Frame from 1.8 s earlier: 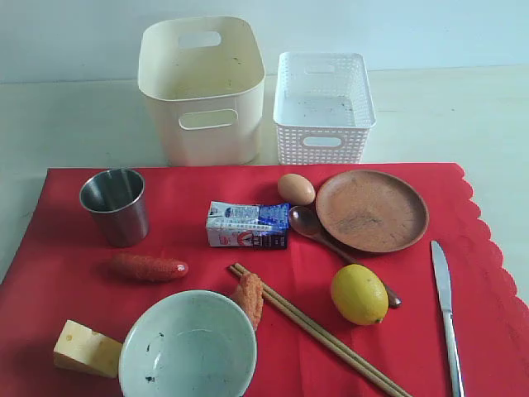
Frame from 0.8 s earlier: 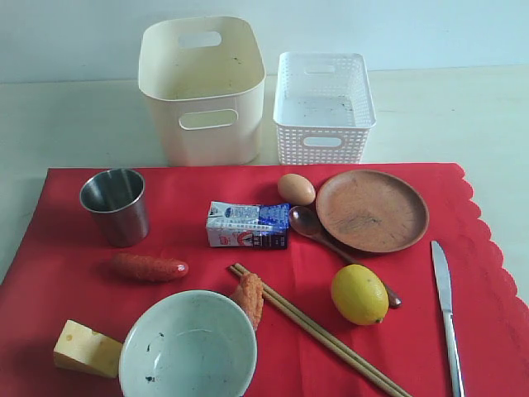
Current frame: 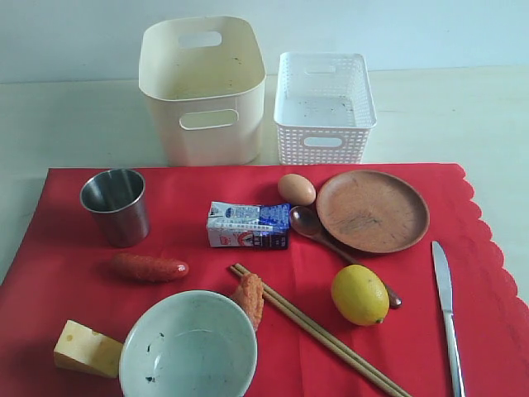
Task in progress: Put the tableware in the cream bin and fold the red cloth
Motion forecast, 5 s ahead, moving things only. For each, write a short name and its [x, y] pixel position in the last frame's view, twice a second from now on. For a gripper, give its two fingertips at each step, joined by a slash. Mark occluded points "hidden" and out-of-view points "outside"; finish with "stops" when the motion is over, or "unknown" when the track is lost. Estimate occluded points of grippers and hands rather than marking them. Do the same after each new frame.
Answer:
yellow lemon: [360, 294] [360, 294] [360, 294] [360, 294] [357, 257] [358, 137] [341, 61] [329, 74] [321, 99] [306, 102] [301, 92]
robot's right gripper: outside [454, 209]/[458, 209] [336, 258]/[392, 238] [335, 296]/[375, 273] [338, 296]/[377, 273] [329, 93]/[379, 73] [316, 56]/[355, 46] [307, 69]/[343, 60] [307, 68]/[343, 59] [325, 29]/[357, 22] [370, 70]/[370, 70]

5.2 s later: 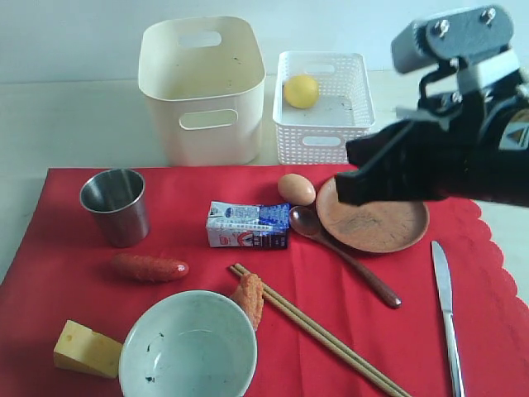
brown wooden plate: [372, 211] [372, 211] [372, 211] [382, 213] stops
robot's right gripper: [348, 154]/[348, 154] [311, 186]/[326, 182] [288, 170]/[319, 159] [285, 197]/[314, 185] [285, 192]/[313, 179] [307, 65]/[339, 58] [297, 97]/[326, 94] [289, 77]/[338, 69] [302, 120]/[302, 120] [261, 194]/[277, 183] [234, 234]/[277, 184]

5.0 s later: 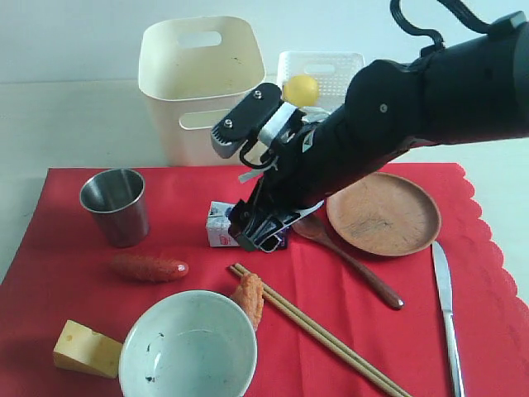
brown egg: hidden hidden hidden hidden [345, 123] [345, 123] [345, 123] [345, 123] [334, 108] stops
blue and white milk carton: [248, 225] [248, 225] [248, 220] [242, 190] [285, 66] [330, 67] [330, 74] [335, 71] [321, 124] stops
robot's right gripper: [234, 234]/[277, 184] [233, 256]/[263, 204] [240, 242]/[257, 210] [233, 221]/[252, 189] [256, 66]/[290, 43] [312, 71]/[345, 59] [312, 78]/[345, 67] [317, 76]/[350, 67] [305, 75]/[356, 58] [336, 40]/[336, 40] [353, 122]/[353, 122]

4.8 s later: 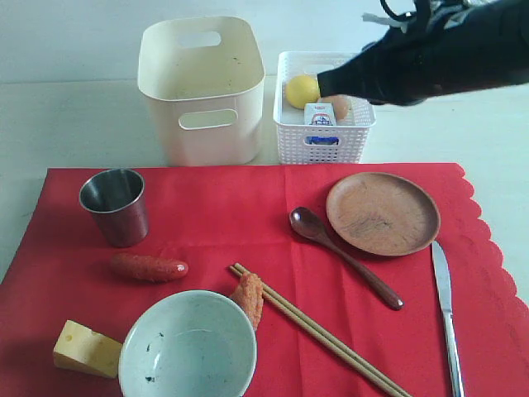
red sausage: [149, 267] [149, 267] [149, 267] [149, 267] [149, 267] [149, 267] [149, 267] [149, 267] [149, 267] [152, 265] [151, 186]
robot's right gripper: [343, 87]/[344, 87] [346, 152]/[346, 152] [305, 231]/[305, 231] [255, 261]/[287, 241] [257, 268]/[291, 248] [248, 269]/[292, 244] [245, 263]/[288, 237] [209, 258]/[250, 229] [128, 274]/[165, 233] [135, 286]/[154, 254] [118, 252]/[134, 224]

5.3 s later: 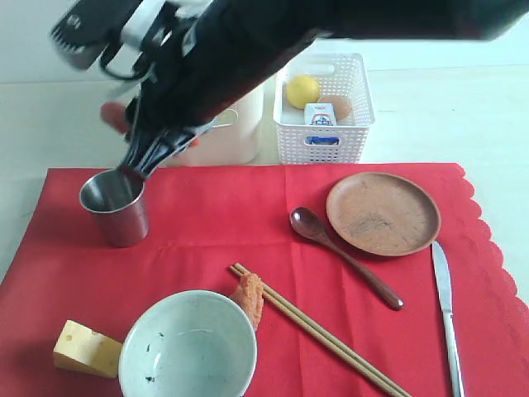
brown egg: [335, 108] [335, 108] [335, 108] [335, 108] [335, 108] [336, 93] stops
red sausage: [149, 127] [288, 73] [327, 82] [330, 92] [334, 103] [338, 110] stops
robot's right gripper: [138, 140]/[157, 113] [295, 69]/[318, 58] [312, 91]/[333, 84] [309, 96]/[329, 90] [299, 91]/[338, 79] [320, 56]/[337, 51] outside [386, 140]/[387, 140] [132, 294]/[136, 287] [50, 377]/[87, 293] [55, 375]/[83, 306]

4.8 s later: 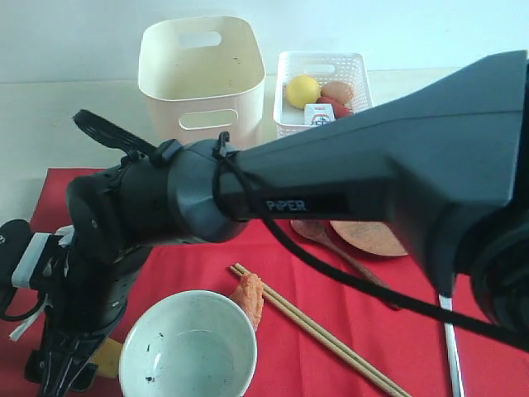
yellow cheese wedge: [88, 350] [89, 319] [189, 104] [300, 64] [320, 77] [327, 93] stops
orange fried chicken piece: [247, 302] [247, 302] [247, 302] [247, 302] [247, 302] [247, 302] [247, 302] [247, 302] [247, 302] [247, 302] [236, 293]
robot's right gripper: [54, 381]/[88, 303] [59, 350]/[77, 312] [144, 79]/[171, 54] [284, 51]/[309, 40] [305, 81]/[332, 75] [314, 70]/[343, 64] [349, 68]/[350, 68] [261, 247]/[269, 227] [286, 301]/[277, 243] [266, 322]/[255, 265] [255, 318]/[241, 270]

